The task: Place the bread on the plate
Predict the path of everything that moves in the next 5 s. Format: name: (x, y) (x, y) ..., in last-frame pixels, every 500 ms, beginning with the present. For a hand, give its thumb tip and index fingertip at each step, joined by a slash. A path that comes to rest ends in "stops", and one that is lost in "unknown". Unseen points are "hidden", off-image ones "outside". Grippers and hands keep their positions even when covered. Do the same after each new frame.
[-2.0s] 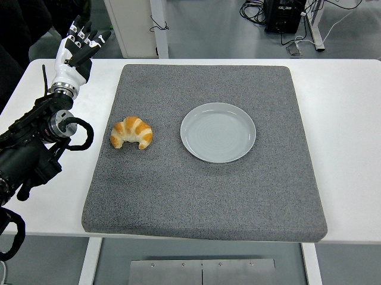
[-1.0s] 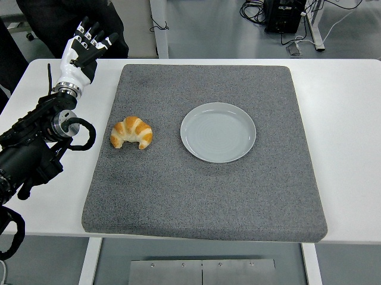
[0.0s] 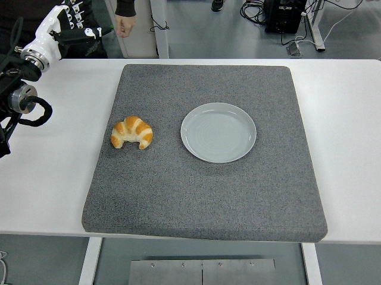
croissant bread: (132, 132) (132, 132) (132, 132) (132, 132) (132, 132) (132, 132) (132, 132) (132, 132) (132, 132) (133, 130) (133, 122)
white and black robot hand: (112, 30)/(87, 0) (119, 50)/(105, 5) (119, 70)/(115, 17) (118, 84)/(120, 31) (124, 101)/(132, 48) (129, 123)/(146, 72) (131, 143)/(154, 96) (133, 145)/(155, 103) (132, 145)/(153, 109) (134, 142)/(150, 119) (135, 134)/(150, 115)

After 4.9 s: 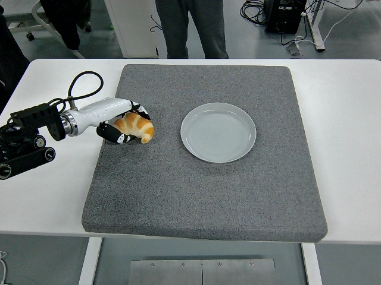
croissant bread: (133, 126) (134, 107) (135, 70) (147, 40) (187, 44) (219, 61) (229, 83) (224, 101) (218, 114) (211, 123) (211, 130)
white and black robot hand: (135, 138)/(149, 119) (136, 118)/(150, 99) (138, 82)/(152, 61) (150, 53)/(166, 29) (189, 58)/(206, 34) (220, 74)/(240, 52) (229, 94)/(250, 74) (224, 111)/(244, 95) (218, 123)/(237, 108) (212, 131)/(230, 116) (212, 138)/(229, 124)

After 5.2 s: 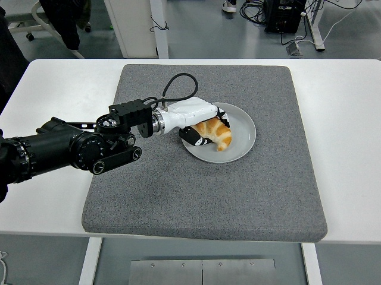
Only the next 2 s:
white and black robot hand: (213, 141)/(229, 126) (212, 144)/(236, 117) (212, 136)/(239, 91) (192, 82)/(194, 29) (163, 49)/(145, 5)

